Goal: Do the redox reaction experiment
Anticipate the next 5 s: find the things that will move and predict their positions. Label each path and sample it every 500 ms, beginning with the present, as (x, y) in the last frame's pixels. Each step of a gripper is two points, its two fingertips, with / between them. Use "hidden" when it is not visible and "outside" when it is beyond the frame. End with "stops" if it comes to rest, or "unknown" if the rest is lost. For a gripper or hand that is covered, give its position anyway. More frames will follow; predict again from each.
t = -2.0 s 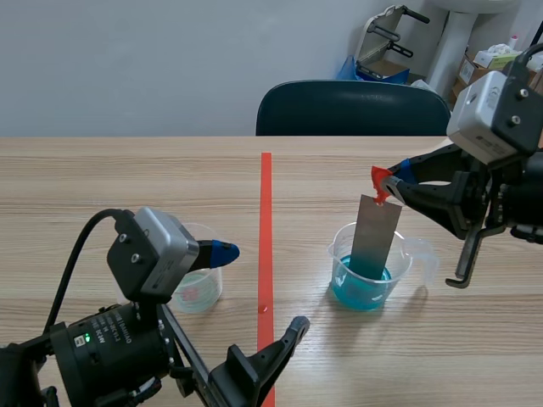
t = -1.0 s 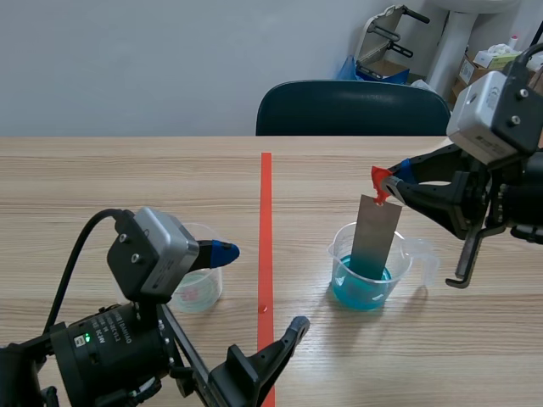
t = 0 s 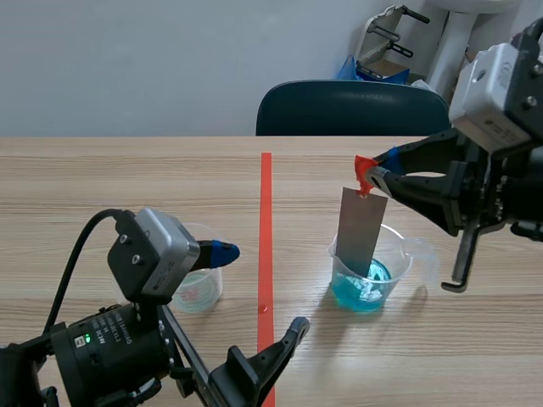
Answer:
metal plate with red tape tab: (360, 226) (375, 203) (386, 180) (392, 166) (395, 165) (399, 163) stops
robot's right gripper: (373, 170)/(374, 168) (395, 140)/(395, 138) (414, 97)/(415, 95) (437, 73)/(438, 71) stops

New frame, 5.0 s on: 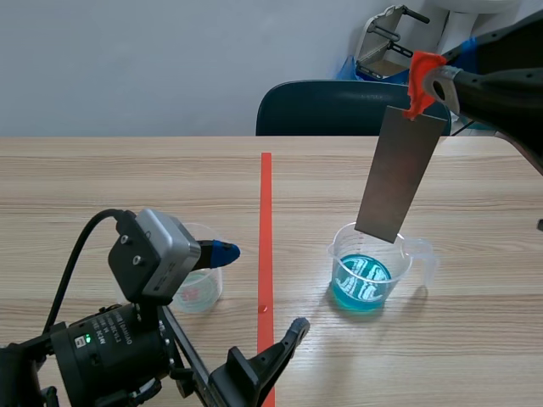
robot's left gripper: (236, 257)/(297, 317) (236, 254)/(298, 314) (286, 246)/(287, 246) (330, 243)/(330, 243) (334, 232)/(334, 232) (334, 233)/(334, 233) (310, 257)/(310, 257) (264, 283)/(284, 301) (243, 268)/(307, 327) stops

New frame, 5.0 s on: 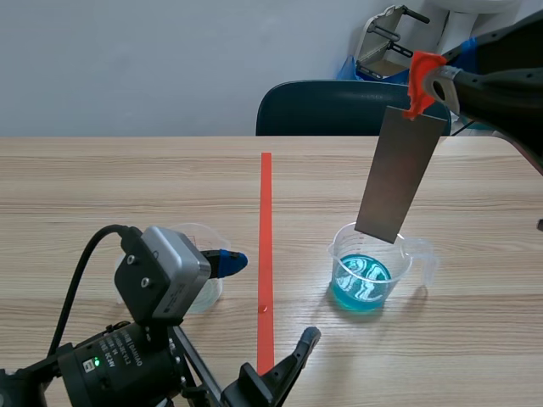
metal plate with red tape tab: (401, 162) (401, 162) (401, 162) (401, 162) (401, 162) (401, 162) (400, 167) (398, 211) (381, 235) (373, 240) (372, 240)
robot's right gripper: (437, 73)/(438, 71) (437, 73)/(438, 71) (437, 73)/(438, 71) (437, 73)/(438, 71) (437, 73)/(438, 71) (437, 73)/(438, 71) (437, 77)/(438, 75) (424, 149)/(425, 146) (399, 191)/(400, 189) (386, 198)/(386, 196) (386, 198)/(386, 196)

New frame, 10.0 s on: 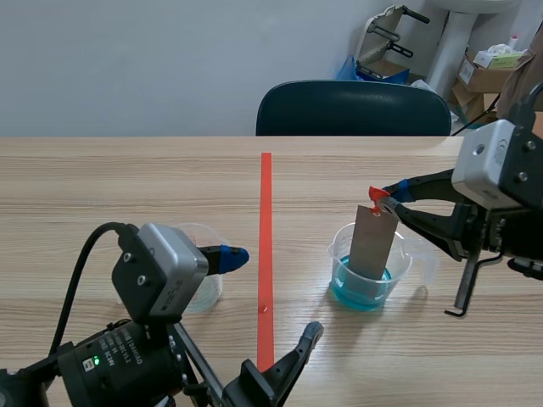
metal plate with red tape tab: (372, 240) (372, 240) (372, 240) (368, 239) (373, 222) (382, 190) (385, 176) (388, 160) (390, 143) (395, 142) (395, 145)
robot's right gripper: (386, 198)/(386, 196) (386, 198)/(386, 196) (386, 198)/(386, 196) (383, 196)/(384, 194) (390, 166)/(391, 164) (409, 132)/(410, 130) (422, 92)/(423, 90) (413, 75)/(414, 72) (428, 47)/(429, 45) stops

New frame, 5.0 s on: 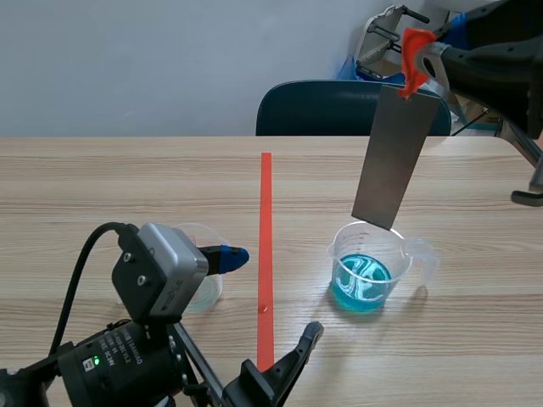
robot's left gripper: (245, 261)/(309, 320) (245, 261)/(309, 320) (245, 261)/(309, 320) (245, 261)/(309, 320) (245, 261)/(309, 320) (245, 261)/(309, 320) (245, 261)/(309, 320) (268, 273)/(286, 289) (312, 226)/(312, 226) (331, 212)/(331, 212) (322, 221)/(322, 221)

